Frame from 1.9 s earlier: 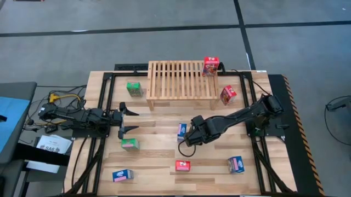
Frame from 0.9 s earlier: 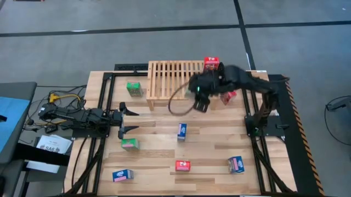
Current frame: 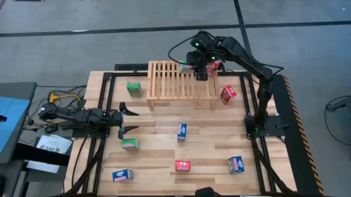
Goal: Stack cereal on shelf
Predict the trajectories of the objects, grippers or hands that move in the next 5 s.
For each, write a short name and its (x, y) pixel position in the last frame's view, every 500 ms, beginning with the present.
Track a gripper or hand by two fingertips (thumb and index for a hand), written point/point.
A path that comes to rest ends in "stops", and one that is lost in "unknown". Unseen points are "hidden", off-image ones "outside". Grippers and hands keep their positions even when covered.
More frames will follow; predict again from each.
human hand: outside (212, 194)/(211, 191) (213, 191)/(210, 187) (214, 187)/(210, 181) (214, 186)/(210, 181) (215, 186)/(211, 180) (216, 188)/(214, 181) (216, 189)/(214, 183) (210, 189)/(209, 184) stops

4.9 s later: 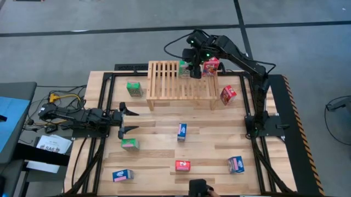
robot's right gripper: (187, 69)/(187, 62) (184, 71)/(185, 63) (184, 72)/(185, 60) (186, 68)/(188, 55) (184, 75)/(186, 62) (186, 82)/(189, 68) (200, 96)/(204, 83) (207, 114)/(209, 101) (214, 120)/(214, 107) (216, 123)/(216, 111) (215, 125)/(216, 114)

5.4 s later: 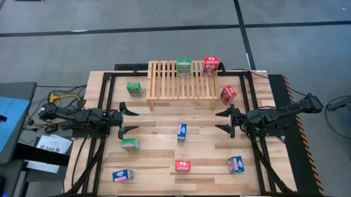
robot's left gripper: (139, 115)/(139, 126) (139, 115)/(139, 126) (139, 114)/(139, 125) (137, 106)/(139, 117) (123, 86)/(129, 97) (123, 77)/(128, 89) (128, 76)/(130, 87) (133, 79)/(133, 89) (135, 79)/(135, 88) (135, 81)/(135, 89) (135, 85)/(135, 88)

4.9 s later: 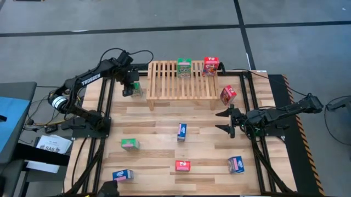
green cereal box: (135, 89) (132, 87) (134, 76) (152, 71) (172, 74) (181, 77) (183, 78) (183, 77) (186, 77) stops
robot's left gripper: (135, 84)/(135, 88) (130, 83)/(131, 87) (127, 70)/(129, 75) (148, 65)/(149, 70) (170, 69)/(171, 74) (179, 73)/(179, 79) (180, 73)/(180, 78) (181, 72)/(181, 78) (181, 72)/(181, 79) (181, 70)/(181, 79) (179, 67)/(180, 77)

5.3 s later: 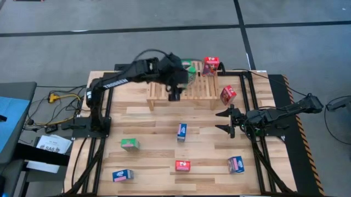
robot's left gripper: (186, 79)/(186, 88) (191, 84)/(190, 92) (187, 80)/(187, 88) (184, 79)/(184, 88) (170, 83)/(170, 91) (152, 101)/(151, 110) (165, 118)/(159, 125) (176, 126)/(169, 131) (181, 130)/(174, 133) (182, 130)/(175, 132) (185, 128)/(178, 131)

